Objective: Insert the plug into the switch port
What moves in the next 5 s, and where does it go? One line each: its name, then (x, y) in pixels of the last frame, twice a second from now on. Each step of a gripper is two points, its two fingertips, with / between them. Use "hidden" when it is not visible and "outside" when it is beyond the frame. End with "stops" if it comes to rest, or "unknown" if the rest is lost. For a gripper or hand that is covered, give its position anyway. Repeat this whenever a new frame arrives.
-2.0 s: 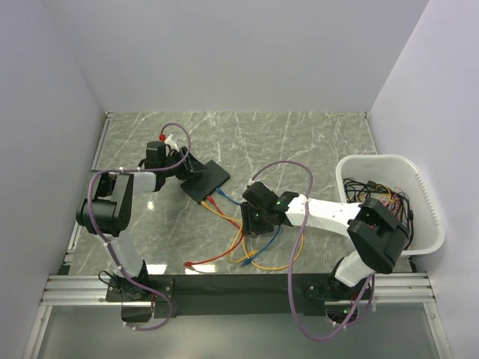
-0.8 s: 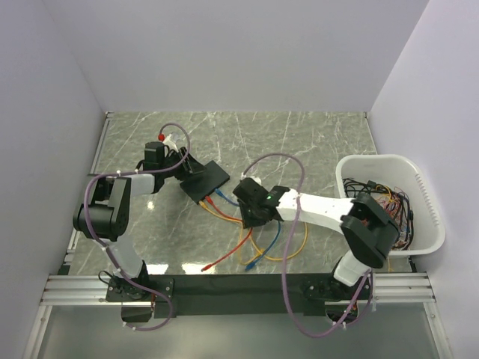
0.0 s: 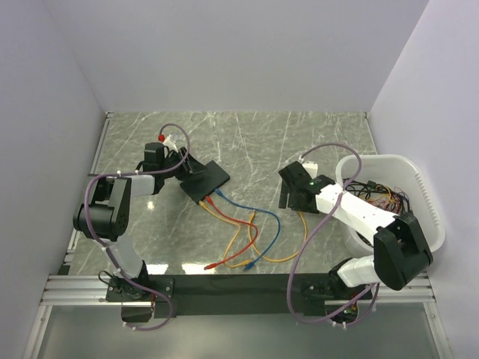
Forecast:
yellow ethernet cable: (278, 239) (278, 239) (270, 238) (256, 221) (248, 213) (243, 210) (243, 210) (242, 210) (238, 208) stops
robot's left gripper: (202, 171)/(207, 168) (202, 175)/(207, 172) (202, 173)/(207, 170) (210, 161)/(214, 158) (219, 152)/(224, 150) (223, 158)/(231, 156) (229, 161)/(234, 160) (231, 160)/(233, 159) (234, 156)/(237, 155) stops
robot's right gripper: (287, 206)/(308, 209) (291, 210)/(307, 214) (297, 210)/(297, 210) (267, 174)/(267, 174) (236, 173)/(236, 173) (232, 170)/(232, 170) (232, 170)/(232, 170) (231, 169)/(231, 169) (223, 173)/(223, 173) (225, 172)/(225, 172) (229, 169)/(229, 169)

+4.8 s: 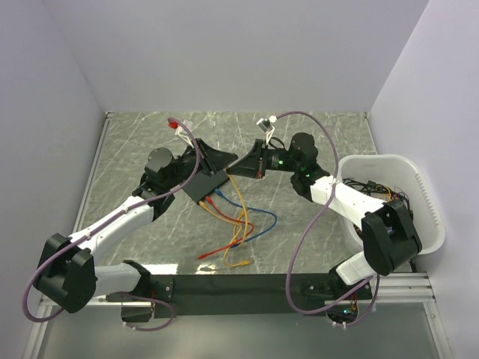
yellow ethernet cable: (238, 208) (239, 208) (241, 209) (241, 209) (241, 209) (241, 209) (243, 211) (246, 215) (244, 216) stops
robot's left gripper: (235, 155)/(237, 155) (235, 155)/(236, 155) (231, 154)/(232, 154) (231, 158)/(232, 157) (231, 158)/(232, 157) (231, 157)/(232, 157) (230, 157)/(232, 156) (206, 155)/(218, 148) (197, 160)/(207, 154) (201, 161)/(208, 156) (204, 165)/(210, 161)
robot's right gripper: (228, 170)/(228, 170) (229, 169)/(229, 169) (237, 162)/(246, 158) (226, 172)/(236, 167) (225, 171)/(231, 167) (224, 172)/(228, 170) (226, 171)/(226, 171) (243, 177)/(243, 177) (239, 189)/(239, 189) (231, 191)/(231, 190) (227, 188)/(228, 188)

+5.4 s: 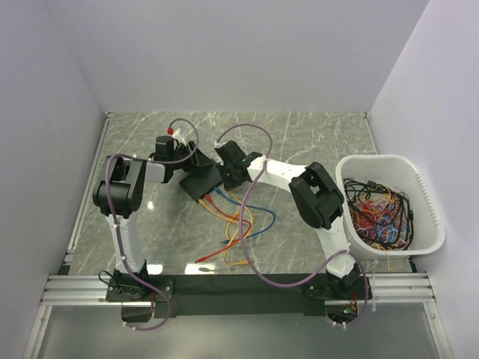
black network switch: (204, 179) (204, 180) (207, 181) (207, 181) (207, 182) (208, 185) (209, 187) (212, 190) stops
yellow ethernet cable: (239, 215) (240, 215) (240, 214) (240, 214) (240, 214) (242, 217) (244, 220) (245, 223) (250, 218) (274, 205) (293, 211)
yellow ethernet cable: (226, 234) (225, 234) (224, 236) (224, 236) (224, 237) (227, 239) (229, 242) stops
red ethernet cable: (226, 231) (226, 231) (225, 232) (225, 232) (226, 233) (228, 235) (229, 238) (231, 242) (231, 242) (232, 238) (235, 235)
blue ethernet cable: (248, 217) (248, 217) (249, 218) (249, 218) (250, 218) (251, 220) (253, 224) (254, 230) (255, 229) (257, 226) (258, 225)
robot's left gripper: (205, 164)/(212, 161) (207, 164)/(213, 162) (211, 164)/(217, 162) (212, 164)/(218, 162) (212, 165)/(217, 164) (212, 168)/(217, 166) (215, 169)/(219, 168) (214, 172)/(218, 171) (204, 155)/(209, 153) (200, 135)/(204, 133) (202, 135)/(206, 134)
robot's right gripper: (226, 188)/(227, 188) (227, 189)/(227, 189) (229, 188)/(229, 188) (229, 188)/(229, 188) (229, 189)/(230, 189) (230, 191)/(231, 191) (234, 194)/(234, 193) (231, 183)/(231, 183) (232, 177)/(232, 176) (265, 138)/(265, 138) (313, 142)/(313, 142)

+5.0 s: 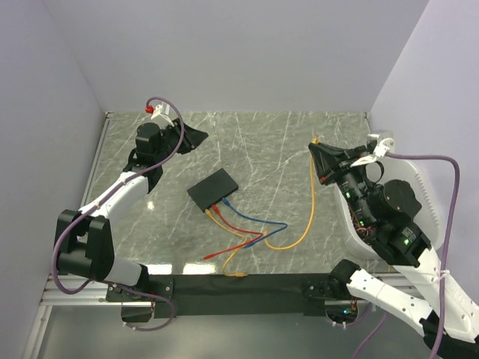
yellow ethernet cable: (293, 211) (310, 228) (316, 239) (223, 231) (231, 231) stops
red ethernet cable: (235, 235) (237, 238) (237, 241) (237, 242) (238, 242) (238, 243) (239, 242) (239, 242) (238, 243) (234, 246) (238, 248)
blue ethernet cable: (258, 225) (265, 204) stops
robot's left gripper: (202, 135)/(206, 134) (203, 140)/(207, 138) (203, 142)/(208, 140) (207, 148)/(211, 147) (213, 148)/(217, 146) (215, 152)/(218, 151) (214, 163)/(218, 161) (217, 166)/(221, 164) (217, 166)/(221, 165) (219, 170)/(222, 169) (215, 172)/(218, 172)
robot's right gripper: (313, 142)/(313, 142) (335, 141)/(336, 140) (299, 136)/(299, 136) (219, 188)/(219, 188) (238, 193)/(238, 193) (239, 199)/(240, 199) (236, 198)/(237, 198) stops

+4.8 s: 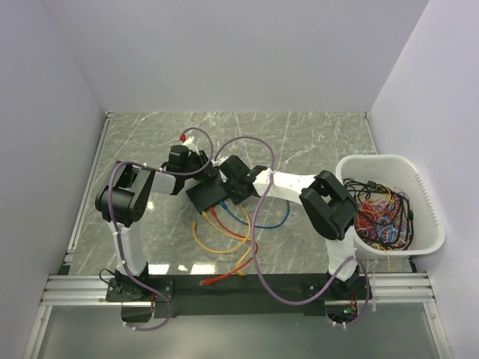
black network switch: (211, 193) (213, 195) (215, 196) (215, 196) (214, 195) (215, 198) (217, 202) (217, 202) (216, 201) (216, 201) (210, 193)
yellow ethernet cable: (226, 228) (232, 230) (236, 232) (236, 231) (232, 231) (232, 234) (234, 239) (234, 239) (232, 239) (231, 239) (217, 232)
yellow ethernet cable: (234, 243) (242, 243) (247, 243) (246, 243) (242, 243) (243, 245) (247, 248) (247, 248) (246, 248) (244, 248) (229, 243)
red ethernet cable: (234, 248) (246, 249) (252, 249) (252, 249) (246, 250) (246, 255) (249, 260) (249, 260) (249, 260) (248, 260) (225, 254)
robot's left gripper: (216, 171)/(220, 171) (214, 175)/(217, 174) (213, 179)/(215, 178) (215, 176)/(218, 176) (215, 175)/(218, 175) (215, 178)/(218, 177) (210, 178)/(214, 177) (208, 178)/(212, 177) (215, 181)/(218, 180) (219, 179)/(222, 179) (224, 171)/(227, 171)
robot's right gripper: (235, 199)/(235, 199) (238, 199)/(239, 198) (239, 198)/(239, 198) (238, 199)/(238, 198) (234, 200)/(235, 199) (232, 200)/(237, 196) (233, 187)/(244, 181) (241, 211)/(249, 207) (242, 210)/(242, 210) (242, 209)/(242, 208) (235, 207)/(236, 207)

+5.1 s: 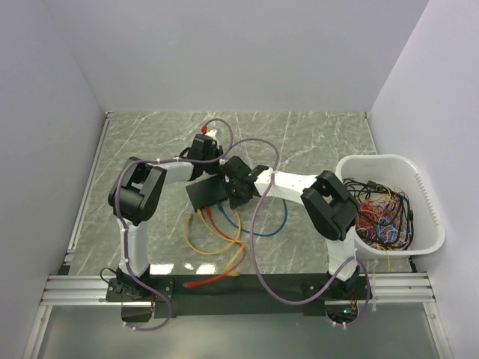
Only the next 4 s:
black network switch: (210, 191) (192, 170) (184, 162) stops
yellow ethernet cable: (215, 230) (185, 208) (177, 197) stops
yellow ethernet cable: (226, 242) (172, 220) (168, 212) stops
red ethernet cable: (222, 253) (179, 223) (173, 214) stops
blue ethernet cable: (258, 212) (229, 209) (222, 201) stops
robot's left gripper: (226, 170)/(229, 169) (214, 155)/(217, 154) (202, 144)/(207, 142) (184, 127)/(197, 122) (161, 136)/(179, 129) (136, 174)/(153, 163) (140, 181)/(158, 171) (140, 185)/(160, 176) (139, 185)/(159, 176)
robot's right gripper: (233, 206)/(233, 206) (209, 189)/(210, 189) (195, 172)/(205, 172) (209, 176)/(222, 175) (223, 182)/(237, 174) (264, 198)/(280, 189) (260, 225)/(277, 218) (261, 227)/(277, 220) (256, 228)/(269, 218)

